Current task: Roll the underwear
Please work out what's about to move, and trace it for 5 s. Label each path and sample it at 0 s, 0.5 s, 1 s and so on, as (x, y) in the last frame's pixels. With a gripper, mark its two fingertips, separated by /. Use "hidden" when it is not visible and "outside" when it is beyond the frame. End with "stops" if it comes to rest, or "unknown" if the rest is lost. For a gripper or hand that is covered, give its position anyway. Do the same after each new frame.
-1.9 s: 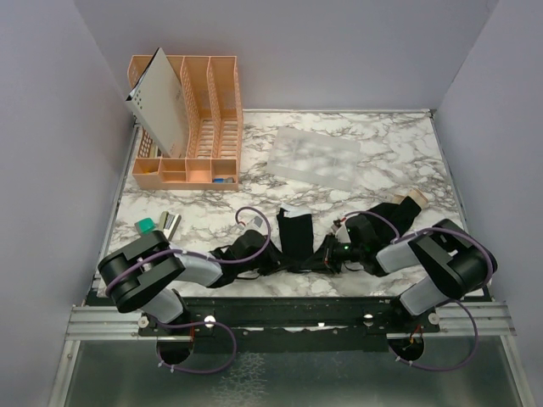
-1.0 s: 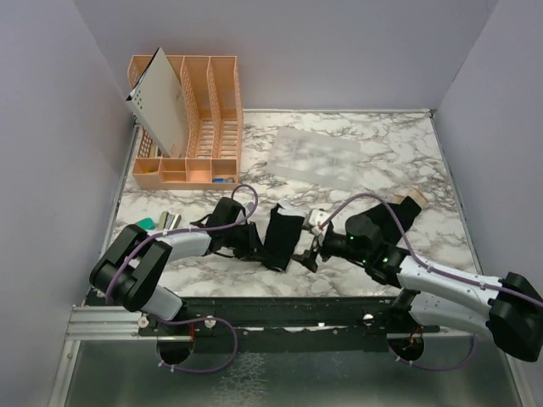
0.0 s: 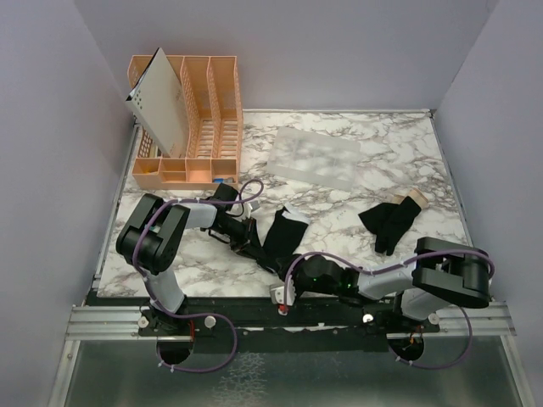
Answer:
black underwear with white waistband: (283, 237) (283, 237) (284, 239) (286, 242) (292, 242) (298, 233) (297, 226) stops
robot's left gripper: (263, 258)/(265, 257) (263, 258)/(265, 257) (262, 258)/(264, 257) (250, 258)/(265, 250) (250, 254)/(266, 247) (261, 256)/(277, 251) (265, 252)/(282, 249) (267, 240)/(283, 237) (271, 234)/(281, 233) stops
robot's right gripper: (278, 275)/(275, 262) (273, 273)/(271, 264) (271, 270)/(271, 269) (276, 269)/(277, 267) (290, 264)/(291, 263) (298, 253)/(299, 253) (298, 242)/(299, 243) (293, 241)/(294, 241) (293, 241)/(294, 241) (293, 239)/(297, 241) (301, 240)/(310, 237)

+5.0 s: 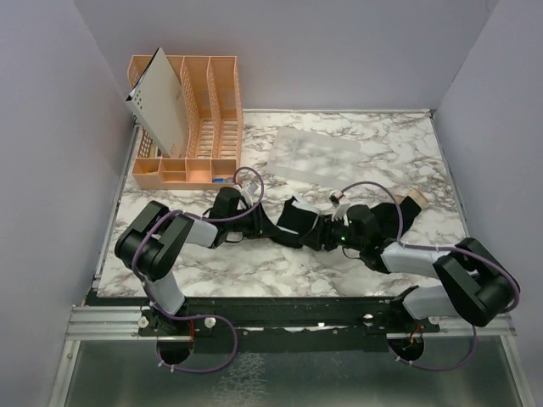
black underwear with white waistband: (294, 222) (294, 220) (294, 220) (294, 219) (289, 220) (276, 227) (275, 229) (273, 232) stops
robot's left gripper: (275, 232)/(280, 231) (276, 231)/(281, 229) (276, 231)/(281, 230) (276, 232)/(281, 231) (269, 231)/(279, 228) (249, 241)/(264, 234) (250, 246)/(265, 235) (257, 247)/(261, 243) (254, 248)/(261, 243) (242, 247)/(257, 238) (246, 244)/(263, 235)
robot's right gripper: (301, 240)/(309, 237) (289, 248)/(295, 232) (290, 253)/(291, 238) (292, 242)/(293, 232) (286, 238)/(287, 235) (275, 250)/(276, 246) (272, 253)/(273, 250) (272, 254)/(273, 251) (271, 259)/(273, 256) (275, 258)/(276, 256) (273, 249)/(274, 249)

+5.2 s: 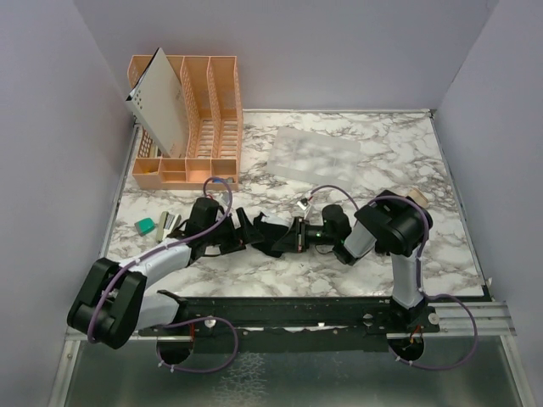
black underwear with white waistband: (271, 235) (270, 235) (269, 235) (268, 234) (267, 234) (266, 234) (266, 233) (266, 232) (264, 232) (260, 236) (256, 241)
robot's left gripper: (246, 246)/(263, 238) (252, 240)/(263, 234) (254, 240)/(258, 237) (253, 240)/(257, 237) (253, 240)/(257, 237) (253, 240)/(258, 237) (253, 239)/(257, 237) (253, 238)/(258, 235) (245, 237)/(258, 229) (242, 241)/(254, 234) (243, 242)/(247, 239)
robot's right gripper: (273, 249)/(274, 249) (273, 249)/(274, 249) (273, 247)/(276, 246) (283, 247)/(291, 237) (272, 259)/(274, 237) (266, 257)/(266, 241) (266, 251)/(267, 239) (268, 249)/(269, 239) (264, 245)/(265, 243) (258, 253)/(259, 252) (255, 256)/(255, 255)

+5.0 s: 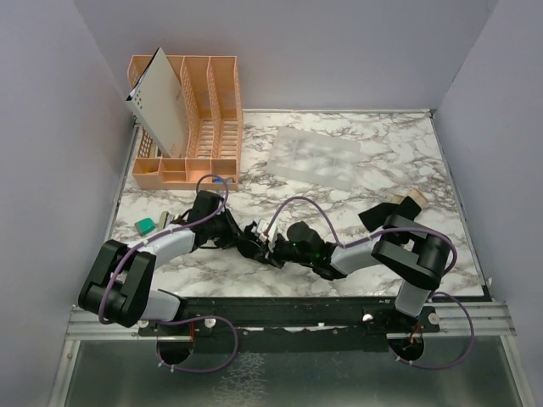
robot's left gripper: (243, 242)/(247, 239) (229, 243)/(246, 234) (235, 248)/(253, 239) (252, 244)/(261, 237) (254, 241)/(260, 237) (254, 241)/(259, 237) (254, 241)/(259, 238) (254, 241)/(259, 238) (247, 244)/(260, 235) (238, 241)/(255, 231) (240, 243)/(256, 234)
robot's right gripper: (255, 256)/(255, 255) (256, 254)/(256, 253) (264, 249)/(264, 248) (265, 248)/(266, 247) (267, 250)/(270, 246) (265, 260)/(274, 233) (264, 262)/(271, 238) (263, 251)/(265, 244) (262, 250)/(262, 249) (263, 249)/(263, 248) (268, 248)/(268, 248)

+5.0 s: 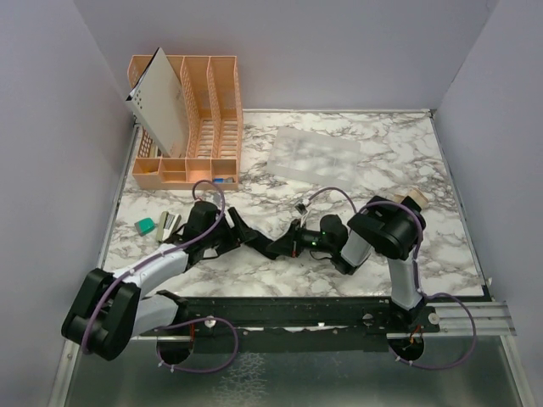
robot's left gripper: (240, 243)/(256, 234) (255, 241)/(264, 236) (255, 240)/(261, 236) (255, 240)/(260, 237) (255, 240)/(261, 237) (256, 240)/(262, 237) (257, 240)/(262, 237) (256, 240)/(262, 237) (251, 243)/(262, 236) (246, 243)/(262, 233) (246, 246)/(261, 236)
robot's right gripper: (268, 249)/(268, 248) (270, 248)/(271, 248) (273, 249)/(278, 244) (289, 223)/(306, 203) (285, 232)/(304, 218) (275, 258)/(290, 232) (261, 257)/(272, 233) (266, 251)/(273, 240) (263, 253)/(270, 245) stops

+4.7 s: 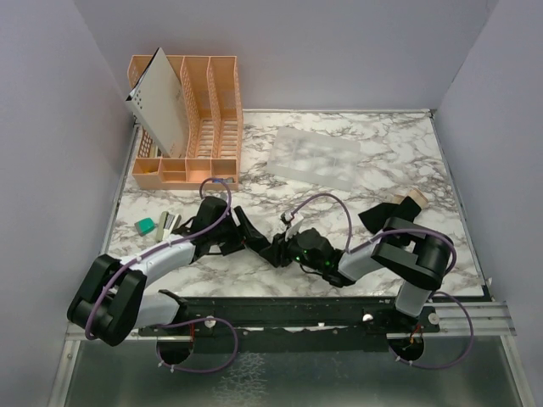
black underwear with white waistband: (264, 248) (264, 250) (264, 252) (264, 252) (264, 251) (264, 251) (264, 250) (264, 250) (264, 252) (268, 235) hidden
robot's left gripper: (245, 246)/(261, 236) (245, 247)/(260, 238) (250, 246)/(256, 242) (252, 245)/(257, 241) (252, 244)/(257, 241) (253, 244)/(257, 241) (253, 244)/(257, 241) (253, 244)/(256, 241) (252, 244)/(256, 242) (233, 242)/(252, 229) (226, 234)/(244, 219)
robot's right gripper: (261, 253)/(267, 248) (261, 254)/(267, 251) (262, 255)/(267, 252) (262, 256)/(271, 251) (263, 257)/(276, 244) (271, 251)/(282, 231) (268, 259)/(273, 237) (261, 267)/(265, 245) (261, 259)/(266, 246) (267, 249)/(271, 244) (282, 209)/(288, 206)

